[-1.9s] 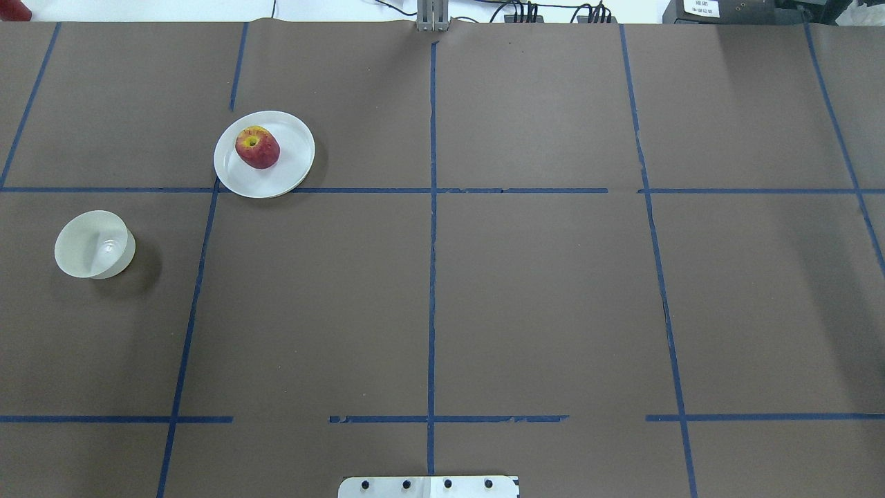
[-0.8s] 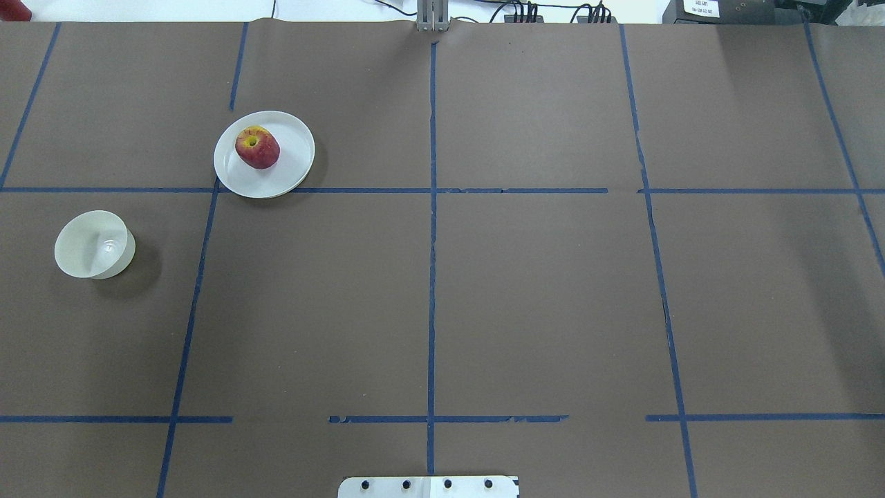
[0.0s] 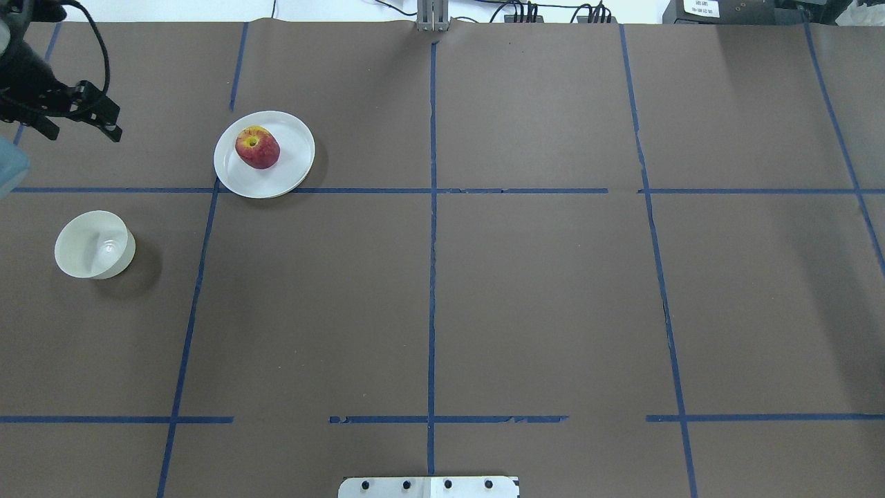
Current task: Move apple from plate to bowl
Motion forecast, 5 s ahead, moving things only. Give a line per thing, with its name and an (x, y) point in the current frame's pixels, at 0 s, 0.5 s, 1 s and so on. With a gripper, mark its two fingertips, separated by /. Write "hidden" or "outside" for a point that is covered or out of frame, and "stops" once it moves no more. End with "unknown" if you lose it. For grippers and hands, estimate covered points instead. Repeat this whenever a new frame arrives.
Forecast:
red and yellow apple: (257, 147) (257, 147) (257, 147) (257, 147) (257, 147) (252, 140) (214, 118) (124, 153) (86, 214) (86, 245) (86, 249)
robot's left gripper: (61, 133)/(119, 135) (155, 118)/(210, 116) (215, 125)/(265, 119) (224, 133)/(272, 128) (235, 150)/(281, 146) (241, 158)/(283, 154) (203, 123)/(240, 119) (103, 163)/(146, 161) (63, 231)/(105, 229) (77, 252)/(116, 250) (74, 256)/(113, 254)

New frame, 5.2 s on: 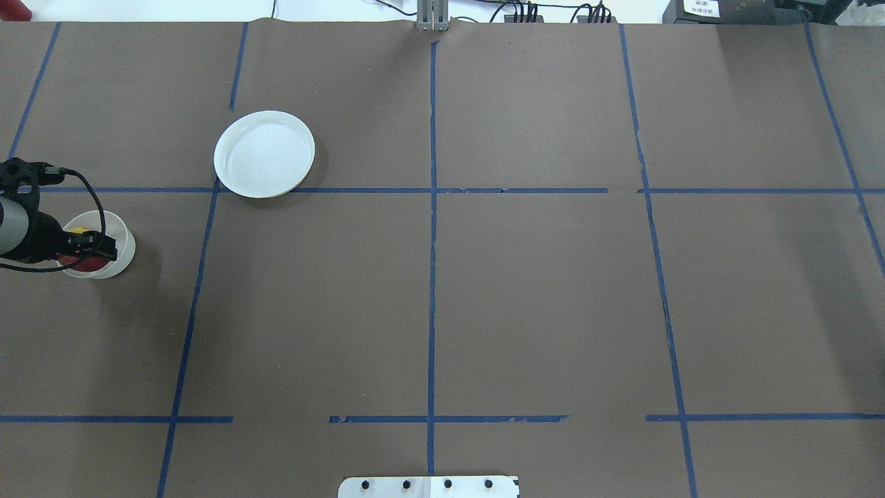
robot's left gripper: (71, 256)/(114, 255) (62, 251)/(114, 250) (11, 206)/(68, 212) outside outside outside stops

